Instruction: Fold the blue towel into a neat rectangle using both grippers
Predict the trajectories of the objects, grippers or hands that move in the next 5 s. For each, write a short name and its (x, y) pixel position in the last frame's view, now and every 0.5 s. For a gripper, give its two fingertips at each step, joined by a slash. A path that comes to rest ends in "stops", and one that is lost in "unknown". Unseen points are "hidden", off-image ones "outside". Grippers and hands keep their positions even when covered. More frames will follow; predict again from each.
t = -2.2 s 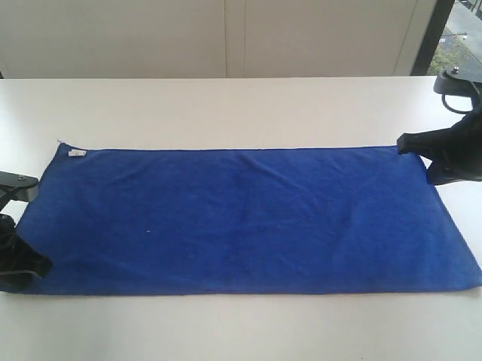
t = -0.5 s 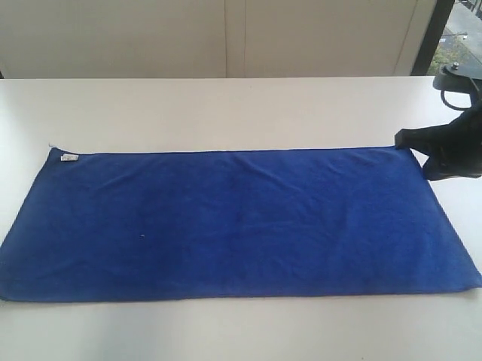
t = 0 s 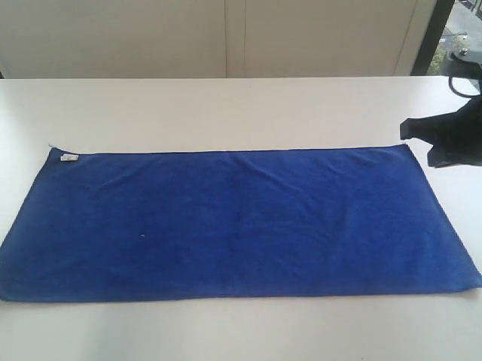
blue towel: (237, 226) (237, 226) (237, 226) (237, 226) (236, 224) (255, 222) (300, 220) (288, 211) (241, 211) (228, 215) (214, 220)
robot's right gripper: (430, 163)/(430, 163) (447, 134)/(447, 134) (430, 177)/(432, 177) (419, 192)/(452, 191) (414, 206)/(434, 206) (444, 206)/(445, 206) outside (465, 91)/(467, 91) (323, 50)/(325, 50) (173, 99)/(174, 99) (116, 200)/(117, 199)

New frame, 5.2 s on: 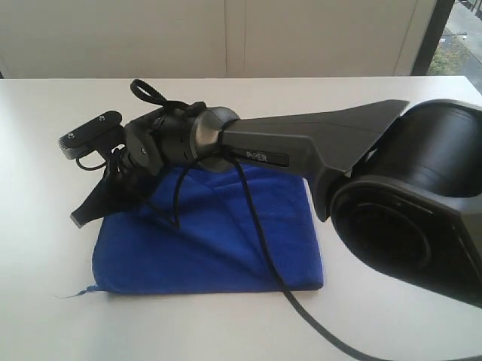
blue towel: (209, 222) (201, 222) (200, 222) (200, 222) (200, 222) (209, 218) (244, 219) (260, 224) (262, 228) (262, 228) (254, 218)
robot's right gripper: (110, 199)/(111, 198) (94, 199)/(108, 191) (64, 161)/(99, 143) (147, 152)/(153, 149) (233, 143)/(233, 143) (276, 154)/(276, 154) (342, 184)/(342, 184) (362, 209)/(362, 209) (225, 189)/(225, 189) (188, 234)/(189, 234) (172, 215)/(173, 215)

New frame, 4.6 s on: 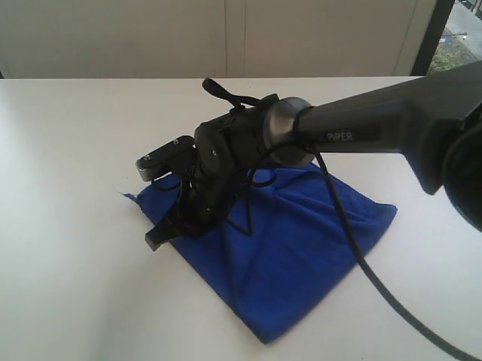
blue towel: (262, 228) (252, 215) (242, 203) (242, 203) (242, 203) (251, 205) (271, 210) (279, 215) stops
robot's right gripper: (187, 233)/(187, 233) (172, 208)/(172, 208) (166, 179)/(166, 179) (167, 129)/(167, 129) (299, 181)/(299, 181) (320, 205)/(320, 205) (336, 217)/(336, 217) (346, 228)/(346, 228) (336, 181)/(336, 181) (328, 153)/(329, 153) (311, 162)/(323, 166)

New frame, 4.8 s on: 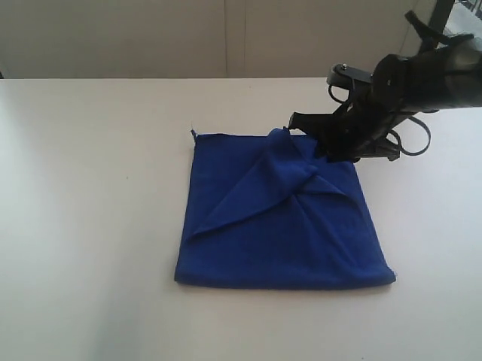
robot's right gripper: (313, 154)/(325, 158) (310, 163)/(322, 167) (315, 165)/(316, 165) (317, 155)/(321, 157) (307, 165)/(321, 171) (313, 167)/(314, 168) (269, 121)/(270, 121) (232, 124)/(232, 124) (210, 111)/(211, 112) (197, 123)/(212, 127) (226, 117)/(241, 120)

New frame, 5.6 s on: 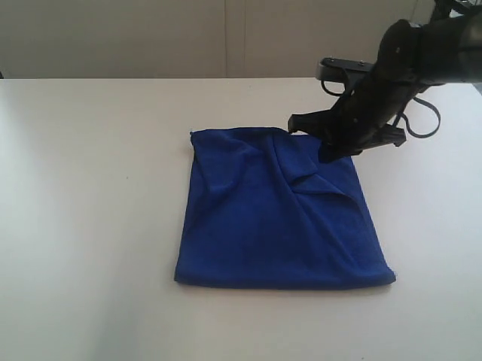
robot's left gripper: outside outside outside outside (148, 132)/(150, 131) (155, 141)/(157, 141) (155, 142)/(157, 141) (155, 141)/(157, 141) (171, 130)/(173, 129) (186, 125)/(199, 122) (186, 140)/(201, 136)
robot's right gripper: (318, 156)/(319, 156) (325, 159)/(325, 159) (325, 159)/(325, 159) (325, 155)/(325, 155) (307, 162)/(318, 163) (304, 167)/(318, 168) (310, 165)/(311, 165) (312, 149)/(313, 149) (326, 127)/(327, 127) stops

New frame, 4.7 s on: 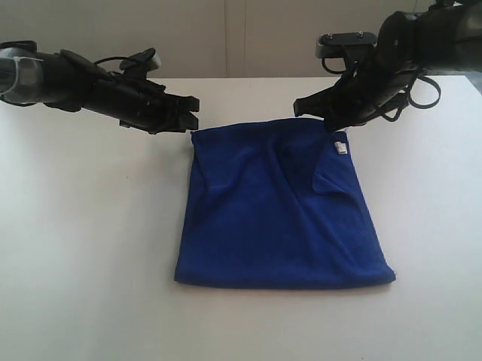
blue towel: (279, 210) (279, 210) (279, 210) (278, 206) (276, 204) (272, 206) (268, 209) (266, 211) stops
robot's left gripper: (185, 129)/(200, 125) (188, 139)/(203, 135) (199, 137)/(201, 136) (207, 126)/(210, 126) (193, 117)/(195, 118) (187, 130)/(189, 131) (180, 123)/(182, 124) (165, 121)/(177, 124) (162, 127)/(189, 134) (182, 133)/(206, 136) (186, 149)/(208, 152)
robot's right gripper: (326, 126)/(327, 126) (326, 125)/(327, 125) (326, 125)/(327, 125) (331, 119)/(331, 118) (360, 99)/(361, 99) (369, 122)/(370, 121) (349, 118)/(350, 117) (337, 135)/(338, 135) stops

